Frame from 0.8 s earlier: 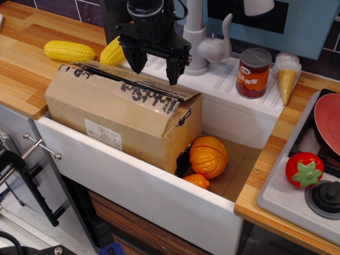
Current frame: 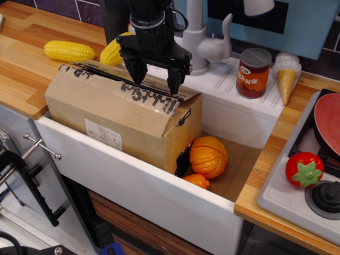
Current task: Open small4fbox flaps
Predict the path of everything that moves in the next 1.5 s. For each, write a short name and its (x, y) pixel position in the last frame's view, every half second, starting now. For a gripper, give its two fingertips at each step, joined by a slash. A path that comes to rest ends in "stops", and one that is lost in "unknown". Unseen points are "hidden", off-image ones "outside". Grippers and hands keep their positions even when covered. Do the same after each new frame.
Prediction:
black robot gripper: (139, 83)/(174, 95) (141, 88)/(176, 99) (137, 91)/(172, 101) (124, 99)/(161, 110)

